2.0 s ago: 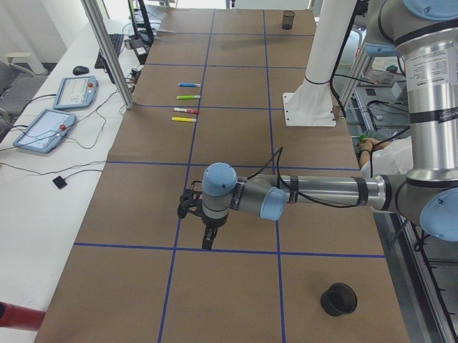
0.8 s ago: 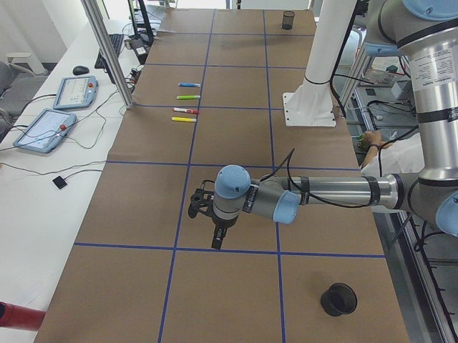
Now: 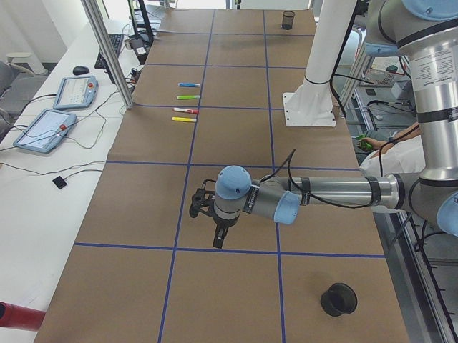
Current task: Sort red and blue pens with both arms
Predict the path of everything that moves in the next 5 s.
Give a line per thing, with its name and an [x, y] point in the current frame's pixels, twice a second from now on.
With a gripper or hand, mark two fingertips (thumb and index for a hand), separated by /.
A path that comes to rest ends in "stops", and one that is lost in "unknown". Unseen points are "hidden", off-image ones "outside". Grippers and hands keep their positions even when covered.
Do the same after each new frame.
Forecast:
hand on the right: [371, 141]/[365, 139] [372, 142]/[366, 139] [407, 131]/[409, 126] [398, 132]/[399, 126] [379, 136]/[376, 131] [367, 138]/[361, 134] stops
robot's left gripper: [218, 243]/[225, 219] [210, 225]/[217, 202] [202, 186]/[210, 167] [202, 148]/[209, 132] [199, 124]/[206, 112] [185, 110]/[192, 101] [179, 108]/[185, 102] [178, 111]/[183, 105] [178, 112]/[182, 106] [178, 112]/[181, 107] [178, 113]/[180, 109]

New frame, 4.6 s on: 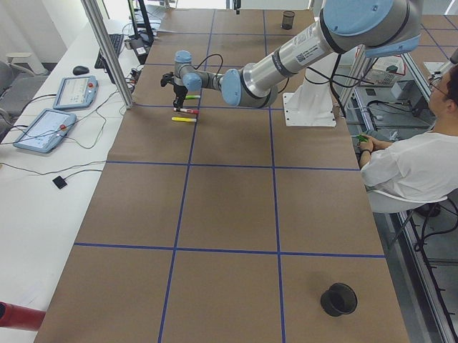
red and white pen: [186, 111] [185, 108] [184, 106] [182, 106] [179, 108] [180, 147] [181, 189] [191, 228] [240, 251] [283, 271] [313, 286]
robot's left gripper: [178, 112]/[180, 108] [178, 113]/[180, 109] [178, 111]/[179, 110] [174, 99]/[175, 97] [171, 107]/[172, 105] [168, 138]/[169, 136] [169, 180]/[170, 177] [175, 233]/[176, 228] [229, 261]/[229, 255] [285, 275]/[285, 270] [318, 292]/[317, 286]
robot's right gripper: [237, 16]/[234, 12] [237, 17]/[234, 12] [237, 17]/[234, 12] [235, 16]/[233, 12] [227, 20]/[226, 16] [222, 25]/[221, 20] [220, 27]/[219, 22] stops

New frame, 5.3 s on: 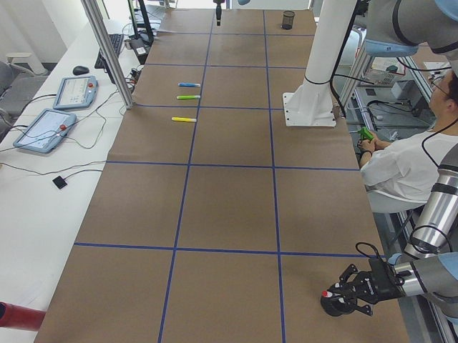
robot's left gripper: [329, 298]/[327, 292] [330, 300]/[328, 294] [330, 299]/[329, 294] [331, 300]/[329, 294] [331, 301]/[330, 296] [332, 301]/[330, 296] [329, 301]/[328, 295] [331, 306]/[327, 289] [317, 309]/[313, 277] [275, 290]/[274, 259] [218, 265]/[220, 235]

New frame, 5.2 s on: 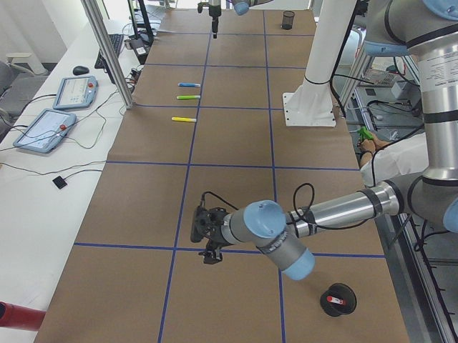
blue pen: [189, 85] [189, 85] [189, 85] [189, 85] [189, 85] [189, 85] [189, 85] [189, 85] [188, 81] [191, 67] [207, 44]
robot's left gripper: [201, 252]/[204, 224] [179, 222]/[184, 198] [178, 213]/[184, 190] [179, 212]/[184, 189] stops
robot's right gripper: [214, 41]/[215, 35] [200, 56]/[202, 50] [184, 71]/[186, 64] [182, 82]/[184, 75] [185, 86]/[187, 80] [185, 88]/[186, 82] [185, 88]/[187, 84] [186, 88]/[187, 86] [184, 86]/[185, 84] [185, 69]/[186, 68] [198, 43]/[198, 42]

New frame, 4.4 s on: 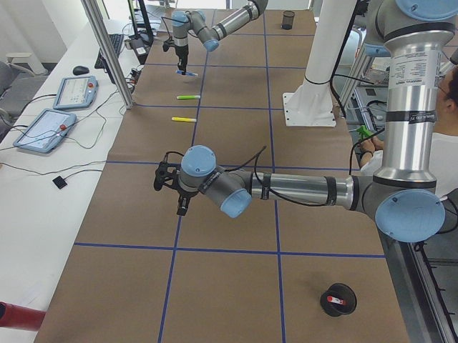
blue pen: [187, 73] [203, 50] [219, 27] [235, 4] [251, 3] [267, 2] [279, 2] [280, 3] [280, 4] [281, 5] [284, 5]
robot's left gripper: [180, 209]/[186, 186] [181, 210]/[187, 186] [182, 210]/[187, 187] [182, 211]/[187, 187] [182, 210]/[187, 186] [183, 209]/[188, 186] [188, 209]/[193, 186] [189, 208]/[194, 185] [189, 206]/[194, 183] [192, 205]/[196, 182] [196, 205]/[200, 182]
robot's right gripper: [184, 75]/[184, 74] [193, 50]/[194, 49] [211, 25]/[211, 24] [230, 6]/[231, 5] outside outside outside [276, 0]/outside [277, 3]/[277, 2] [277, 3]/[277, 3] [279, 0]/outside

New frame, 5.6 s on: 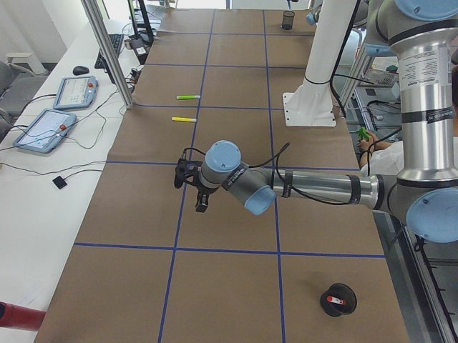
blue pen: [289, 5] [289, 7] [290, 9] [290, 11] [289, 14] [288, 17] stops
robot's left gripper: [198, 206]/[202, 182] [200, 204]/[204, 181] [201, 203]/[204, 179] [201, 202]/[205, 178] [201, 200]/[205, 177] [201, 199]/[205, 175] [203, 201]/[207, 177] [204, 201]/[207, 177] [205, 205]/[208, 181] [205, 210]/[207, 187] [182, 210]/[189, 189]
robot's right gripper: [285, 1]/[286, 0] [284, 1]/[285, 0] [285, 5]/[286, 4] [285, 7]/[286, 6] [284, 8]/[285, 7] [283, 8]/[287, 4] outside outside outside outside [216, 8]/[216, 2]

